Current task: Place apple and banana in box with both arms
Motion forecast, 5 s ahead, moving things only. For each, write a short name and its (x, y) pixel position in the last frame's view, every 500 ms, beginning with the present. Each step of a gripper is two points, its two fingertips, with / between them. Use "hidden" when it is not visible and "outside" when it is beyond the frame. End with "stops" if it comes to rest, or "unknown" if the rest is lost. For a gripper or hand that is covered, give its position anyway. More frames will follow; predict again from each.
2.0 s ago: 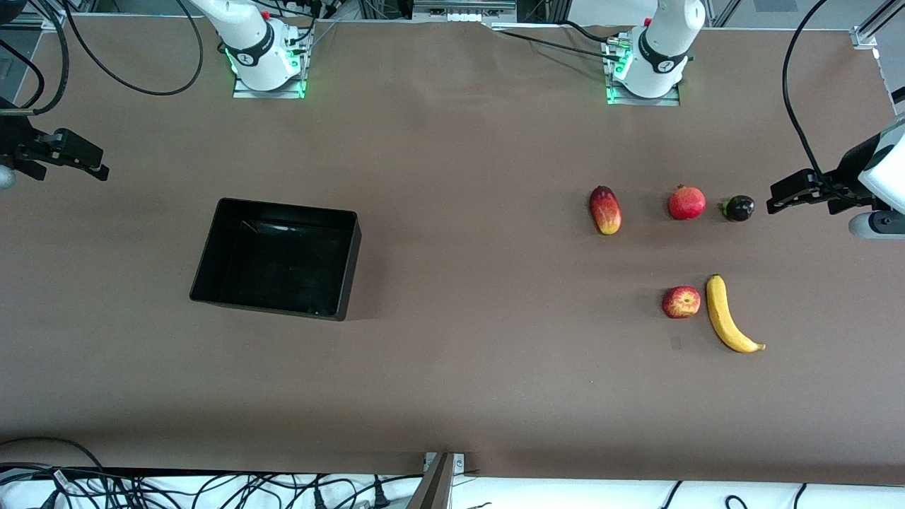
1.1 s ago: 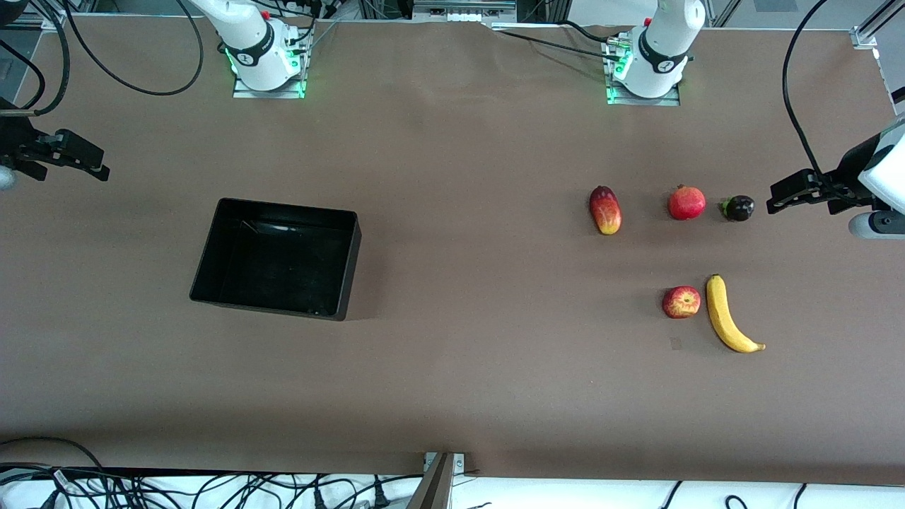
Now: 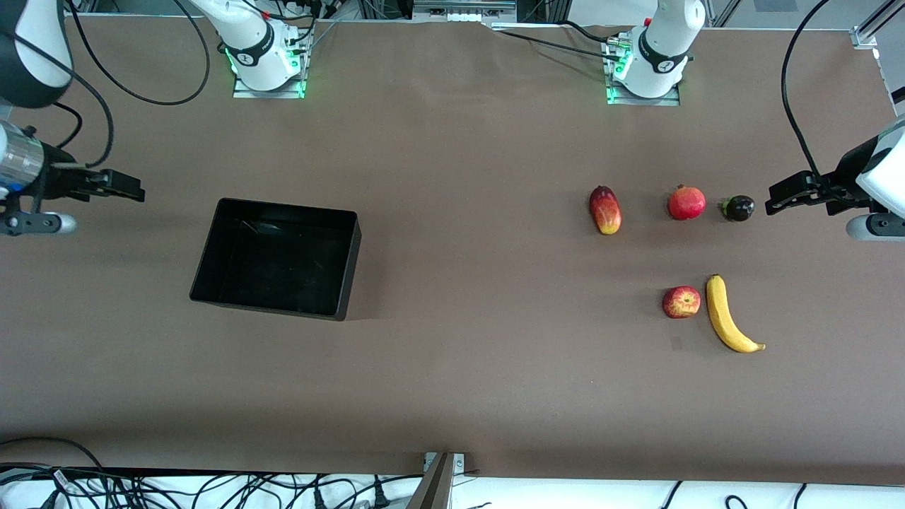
black box: (276, 259) (276, 259) (276, 259) (276, 259) (275, 262) (309, 265) (388, 260) (466, 254) (511, 254) (516, 260) (519, 263)
red-yellow apple: (682, 301) (682, 301) (682, 301) (682, 301) (682, 301) (683, 299) (687, 293) (691, 287) (668, 277) (612, 260) (562, 248)
robot's left gripper: (768, 210)/(824, 211) (765, 216)/(821, 217) (728, 279)/(777, 279) (700, 316)/(742, 314) (679, 317)/(718, 316) (667, 316)/(704, 314) (666, 309)/(693, 307) (670, 306)/(695, 303) (652, 277)/(682, 269) (593, 266)/(621, 255) (537, 256)/(564, 247)
robot's right gripper: (89, 195)/(139, 196) (135, 224)/(178, 230) (180, 231)/(216, 241) (205, 233)/(230, 239) (221, 236)/(222, 237) (225, 247)/(226, 247) (277, 241)/(279, 241) (389, 238)/(391, 238) (442, 240)/(443, 240) (445, 247)/(447, 247) (442, 247)/(460, 246)

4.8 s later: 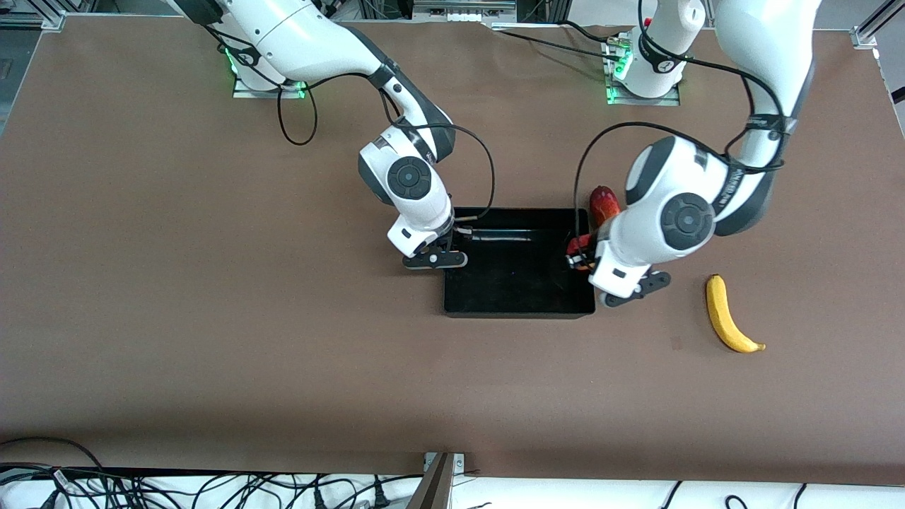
red-yellow apple: (583, 252) (539, 245) hidden hidden hidden (493, 230) stops
robot's left gripper: (568, 262)/(595, 252) (514, 256)/(540, 247) (496, 253)/(519, 242) (484, 236)/(508, 227) (483, 239)/(507, 231) (492, 243)/(526, 229) (555, 256)/(595, 239) (678, 280)/(721, 269) (714, 300)/(756, 294) (713, 328)/(752, 322) (716, 331)/(746, 327)
robot's right gripper: (444, 247)/(450, 247) (415, 255)/(449, 255) (340, 259)/(382, 264) (222, 251)/(270, 252) (96, 201)/(150, 197) (80, 181)/(133, 178) (55, 175)/(114, 172) stops

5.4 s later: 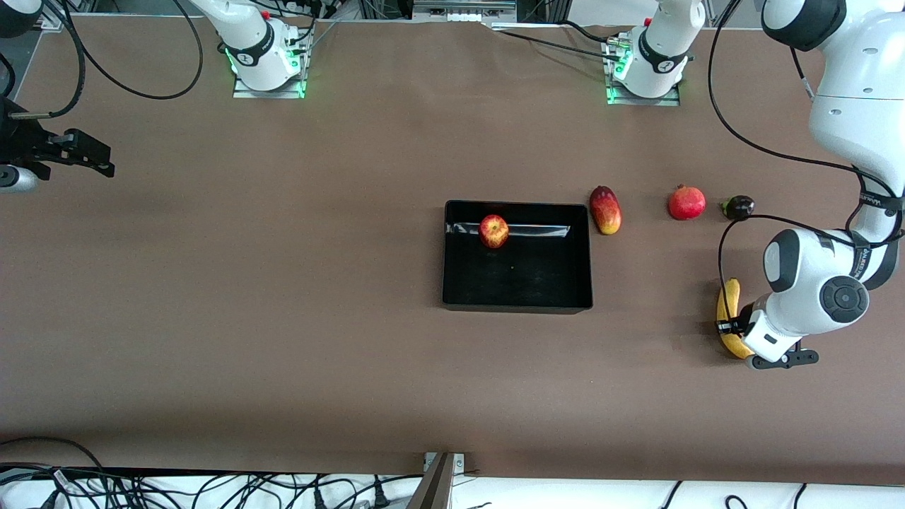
yellow banana: (733, 322) (664, 283) (595, 244) (556, 243) (542, 258) (540, 266) stops
robot's left gripper: (721, 330)/(735, 328) (664, 306)/(679, 303) (580, 257)/(596, 254) (537, 255)/(552, 254) (526, 269)/(540, 267) (525, 279)/(539, 277) (523, 279)/(548, 274) (545, 274)/(585, 264) (621, 249)/(669, 237) (754, 209)/(811, 201) (786, 169)/(849, 161)
robot's right gripper: (51, 174)/(109, 172) (56, 176)/(114, 173) (60, 178)/(118, 175) (65, 179)/(123, 175) (67, 179)/(124, 175) stops

